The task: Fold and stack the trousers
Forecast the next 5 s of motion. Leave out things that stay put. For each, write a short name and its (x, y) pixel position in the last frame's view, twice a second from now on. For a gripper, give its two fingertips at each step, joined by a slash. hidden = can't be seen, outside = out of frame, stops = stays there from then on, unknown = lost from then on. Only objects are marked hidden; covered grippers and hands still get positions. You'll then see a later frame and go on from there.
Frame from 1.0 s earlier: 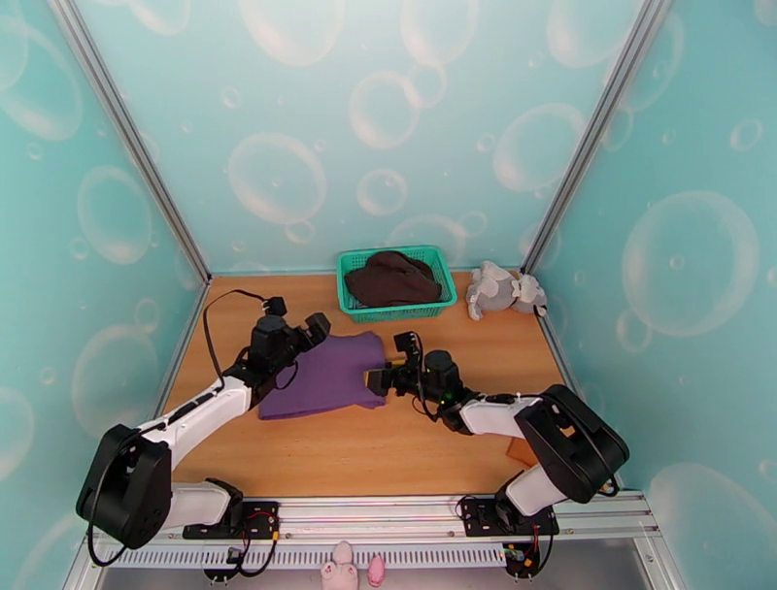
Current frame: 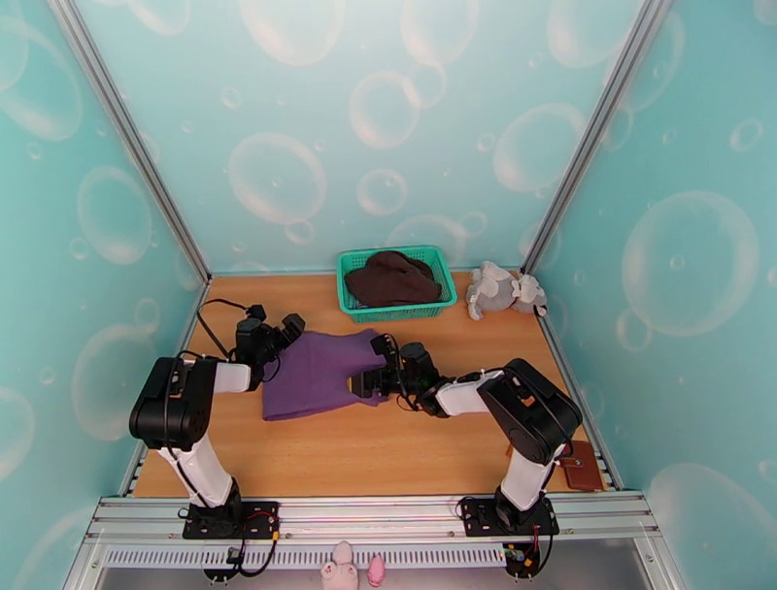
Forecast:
purple folded trousers: (324, 371) (324, 371) (324, 371) (324, 371) (324, 371) (324, 371) (324, 371) (313, 367) (295, 359) (277, 344) (271, 319)
left gripper: (282, 328)/(301, 318) (280, 352)/(300, 344) (278, 375)/(298, 370) (273, 370)/(293, 366) (294, 352)/(320, 350) (326, 361)/(338, 366) (336, 361)/(344, 367) (325, 352)/(334, 357) (305, 340)/(314, 344) (288, 323)/(297, 327) (282, 300)/(293, 302)
right gripper: (348, 384)/(369, 369) (347, 374)/(367, 362) (347, 365)/(365, 355) (357, 361)/(373, 352) (394, 360)/(423, 352) (405, 354)/(439, 348) (402, 355)/(435, 347) stops

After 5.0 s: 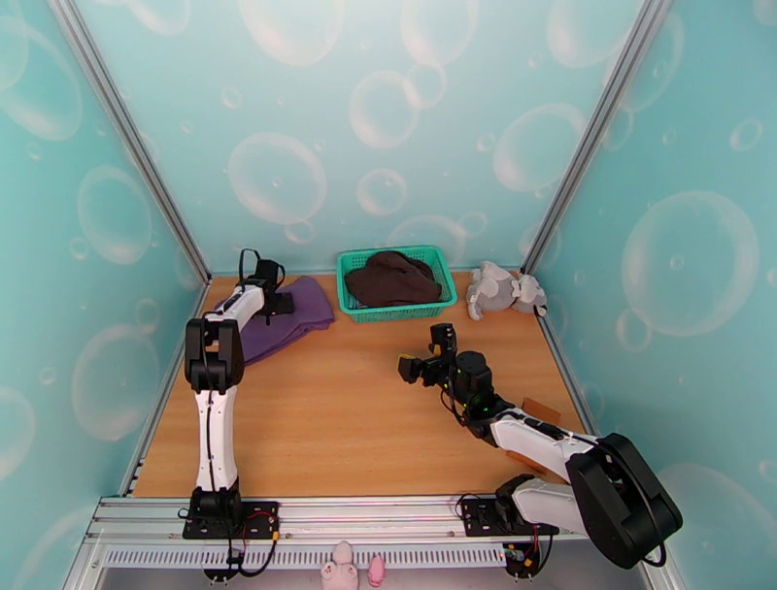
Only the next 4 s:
left gripper: (282, 300)/(293, 302) (275, 299)/(286, 302) (254, 306)/(265, 308) (241, 315)/(256, 315) (239, 325)/(259, 325) (234, 334)/(260, 332) (224, 341)/(259, 335) (215, 348)/(257, 339) (209, 352)/(256, 341)
right gripper: (399, 357)/(430, 347) (398, 357)/(428, 346) (396, 357)/(425, 346) (406, 354)/(436, 346) (423, 350)/(455, 346) (438, 346)/(474, 346) (450, 342)/(492, 346) (463, 337)/(511, 346) (470, 335)/(522, 346)

